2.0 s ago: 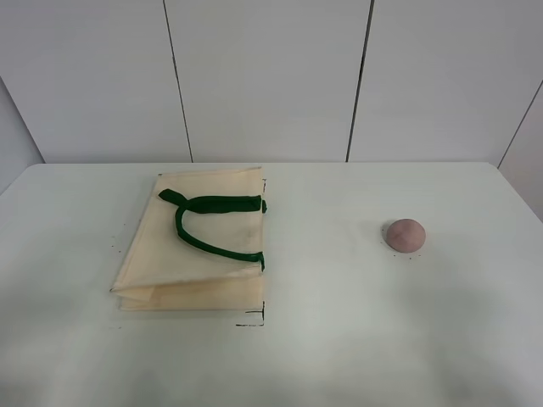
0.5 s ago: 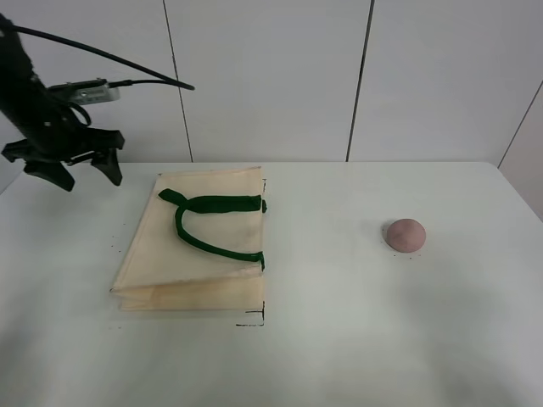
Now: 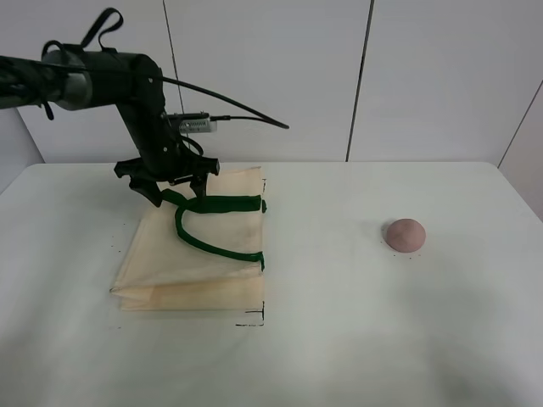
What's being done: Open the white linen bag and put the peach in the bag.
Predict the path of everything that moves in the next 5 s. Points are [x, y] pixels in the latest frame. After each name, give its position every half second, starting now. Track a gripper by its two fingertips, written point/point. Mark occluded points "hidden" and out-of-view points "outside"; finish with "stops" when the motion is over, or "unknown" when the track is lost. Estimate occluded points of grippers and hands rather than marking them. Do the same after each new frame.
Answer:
white linen bag with green handles: [197, 240] [197, 240] [197, 240] [196, 234] [195, 224] [197, 220] [200, 215] [202, 212] stops
pink peach: [406, 235] [406, 235] [406, 235] [406, 235] [406, 235] [406, 235] [406, 235] [405, 228] [400, 192] [329, 118] [248, 142]
left gripper: [158, 206]/[202, 200] [166, 209]/[195, 205] [174, 212]/[189, 209] [175, 168]/[181, 167] [167, 87]/[173, 87] [165, 76]/[171, 76] [162, 65]/[168, 65] [160, 56]/[166, 56] [160, 56]/[166, 56] [158, 52]/[164, 52] [158, 52]/[164, 52]
right gripper: outside outside outside outside outside outside outside [385, 233]/[427, 227] [391, 197]/[412, 187] [323, 125]/[338, 113] [239, 148]/[258, 137]

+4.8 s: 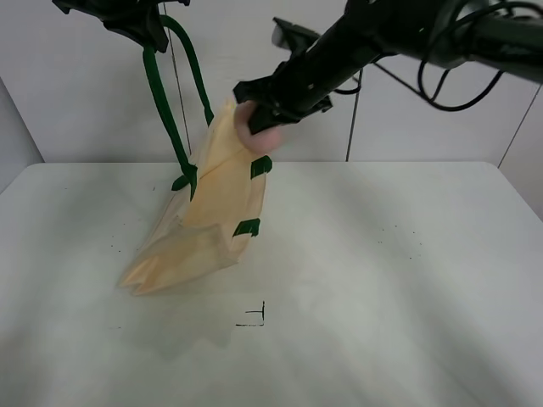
white linen bag with green handles: [202, 210] [202, 210] [202, 210] [203, 211] [205, 211] [206, 211] [206, 211] [206, 211] [207, 212] [209, 221] [212, 232]
pink peach: [258, 127] [238, 158] [218, 187] [211, 197] [203, 206] [196, 215] [196, 215] [196, 215] [196, 216] hidden hidden
left gripper: [158, 52]/[164, 52] [158, 52]/[164, 52] [158, 52]/[164, 52] [158, 52]/[164, 52] [158, 52]/[164, 52] [159, 53]/[165, 53] [159, 53]/[165, 53] [159, 53]/[165, 53] [159, 54]/[165, 54] [169, 96]/[175, 96] [174, 151]/[197, 151]
right gripper: [253, 133]/[267, 121] [225, 164]/[247, 153] [204, 192]/[235, 182] [267, 178]/[304, 171] [329, 164]/[373, 161] [390, 151]/[440, 151] [442, 192]/[512, 190] [523, 318]/[541, 317] outside outside outside

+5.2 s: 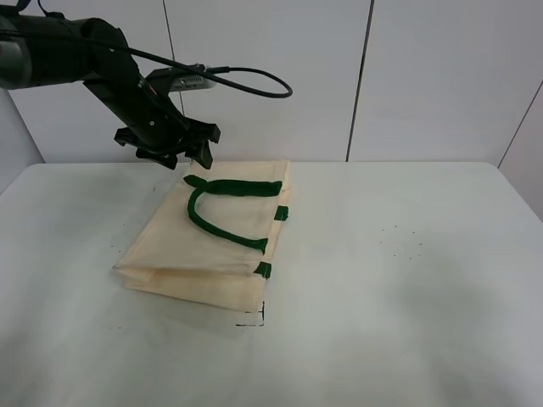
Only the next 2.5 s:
left gripper: [172, 169]/[208, 169] [115, 176]/[159, 177] [52, 207]/[97, 204] [14, 270]/[54, 266] outside outside

